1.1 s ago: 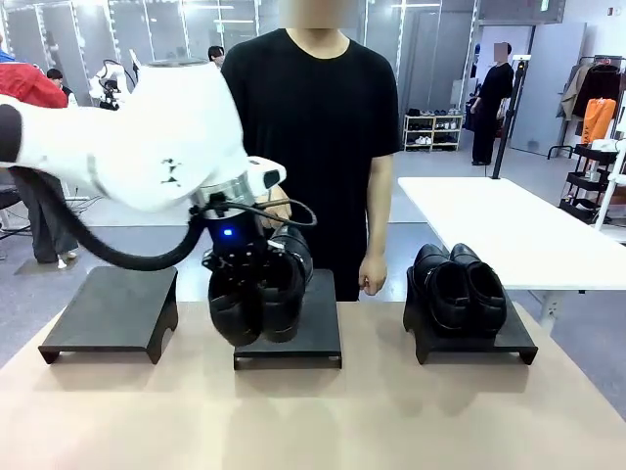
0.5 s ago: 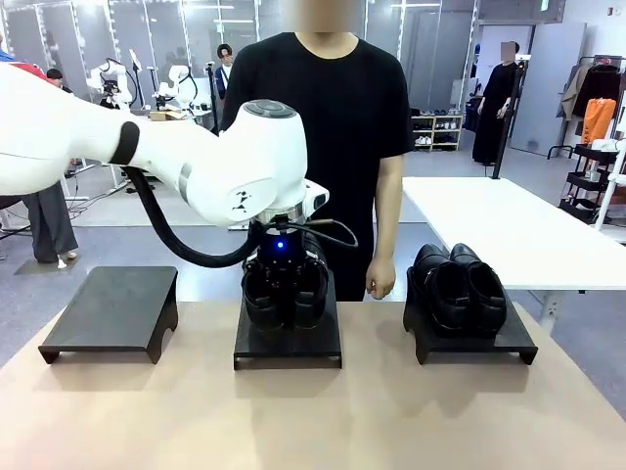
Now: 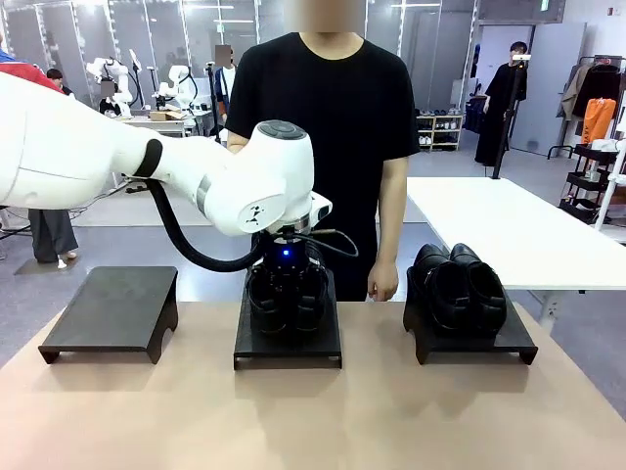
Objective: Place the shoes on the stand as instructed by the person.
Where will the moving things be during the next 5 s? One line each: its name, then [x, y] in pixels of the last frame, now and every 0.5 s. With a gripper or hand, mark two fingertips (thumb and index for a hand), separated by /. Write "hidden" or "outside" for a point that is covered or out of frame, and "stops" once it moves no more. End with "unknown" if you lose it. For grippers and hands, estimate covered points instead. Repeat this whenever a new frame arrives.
pair of black leather shoes: [287, 288] [284, 301] stops
human hand on the left: [288, 228]/[280, 246] [287, 228]/[280, 246] [286, 228]/[279, 246] [285, 228]/[278, 246] [274, 237]/[268, 255] [262, 269]/[256, 281] [260, 283]/[254, 293] [249, 288]/[244, 297] [240, 292]/[234, 299] stops
human hand on the right: [370, 296]/[379, 302] [367, 295]/[376, 302] [368, 295]/[377, 302] [369, 296]/[378, 302] [373, 296]/[381, 302] [375, 295]/[384, 302] [380, 292]/[388, 299] [366, 293]/[374, 300] [352, 296]/[360, 301] [343, 296]/[351, 302] [343, 296]/[352, 301]
robot's left gripper: [291, 294]/[287, 294] [286, 308]/[282, 308] [299, 308]/[268, 306] [303, 302]/[266, 300] [306, 298]/[264, 296] [305, 298]/[264, 296] [305, 298]/[264, 297] [300, 279]/[256, 279] [239, 240]/[196, 260] [105, 262]/[84, 301] outside

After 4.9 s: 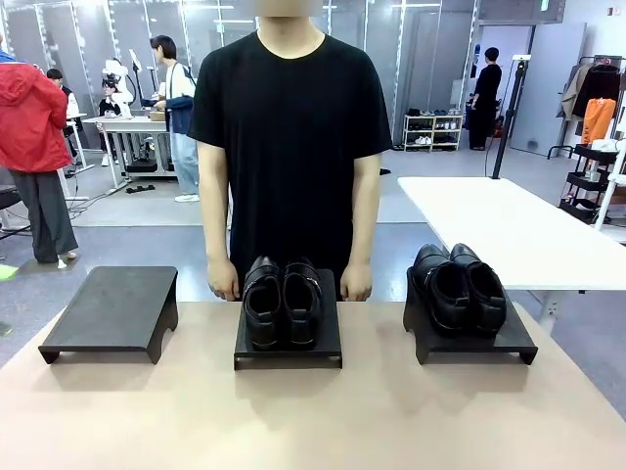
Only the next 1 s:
robot's left gripper: [18, 280]/[15, 328] outside outside

